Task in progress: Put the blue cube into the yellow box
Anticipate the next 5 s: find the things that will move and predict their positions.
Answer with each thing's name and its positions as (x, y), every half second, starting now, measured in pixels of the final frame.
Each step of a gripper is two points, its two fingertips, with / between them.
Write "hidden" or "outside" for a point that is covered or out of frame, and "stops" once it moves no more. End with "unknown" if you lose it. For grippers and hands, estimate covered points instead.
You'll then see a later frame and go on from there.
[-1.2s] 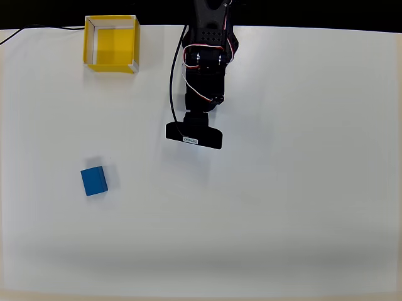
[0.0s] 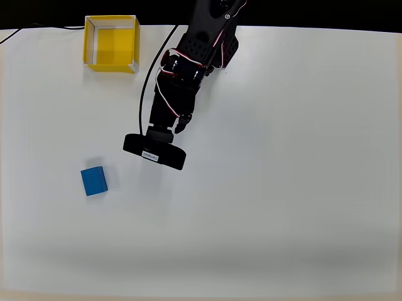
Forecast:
blue cube: (94, 181) (94, 181) (94, 181) (94, 181) (94, 181) (95, 181) (95, 181) (93, 181) (103, 177) (106, 140) (96, 85)
black robot gripper: (158, 130)/(177, 133) (113, 151)/(143, 159) (89, 165)/(126, 175) (81, 174)/(119, 184) (80, 180)/(119, 190) (83, 180)/(121, 190) (84, 179)/(115, 184) (82, 179)/(105, 184) (92, 173)/(116, 180) (97, 135)/(116, 146) (92, 77)/(104, 95)

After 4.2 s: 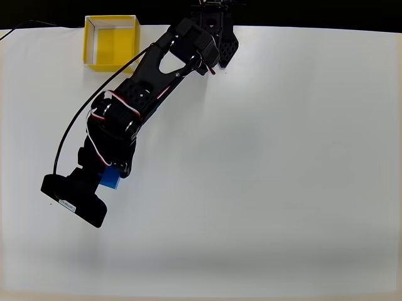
blue cube: (111, 173) (102, 118) (92, 64) (89, 33) (96, 38) (103, 40) (109, 44) (112, 49) stops
black robot gripper: (99, 170)/(124, 177) (95, 112)/(111, 126) (91, 53)/(99, 75) (91, 20)/(94, 47) (97, 26)/(99, 52) (104, 28)/(104, 54) (110, 32)/(111, 57) (114, 35)/(115, 62) (107, 29)/(108, 64) (103, 18)/(103, 53) (98, 41)/(107, 71)

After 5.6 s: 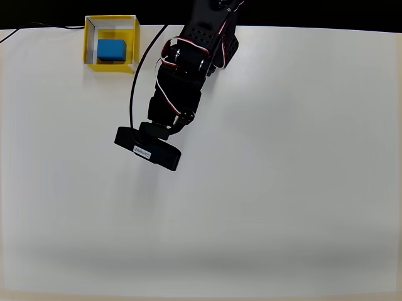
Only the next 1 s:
black robot gripper: (160, 129)/(170, 134) (202, 130)/(208, 130) (201, 124)/(206, 125)

